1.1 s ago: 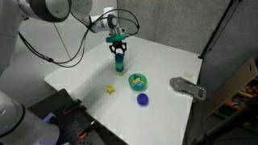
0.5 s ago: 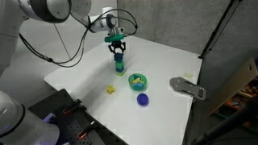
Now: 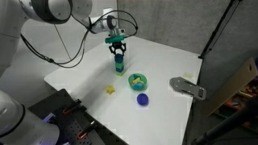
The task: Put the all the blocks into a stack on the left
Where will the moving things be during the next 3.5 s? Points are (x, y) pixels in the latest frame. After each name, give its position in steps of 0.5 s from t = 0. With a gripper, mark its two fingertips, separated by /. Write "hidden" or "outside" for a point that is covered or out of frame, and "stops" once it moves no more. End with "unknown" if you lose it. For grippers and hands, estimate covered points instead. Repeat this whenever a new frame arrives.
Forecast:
gripper: (124, 56)/(117, 57) (124, 57)/(117, 58) (126, 54)/(116, 56) (126, 51)/(116, 51) (124, 49)/(114, 48) (120, 51)/(110, 49) (112, 53)/(102, 48) (111, 43)/(102, 37)

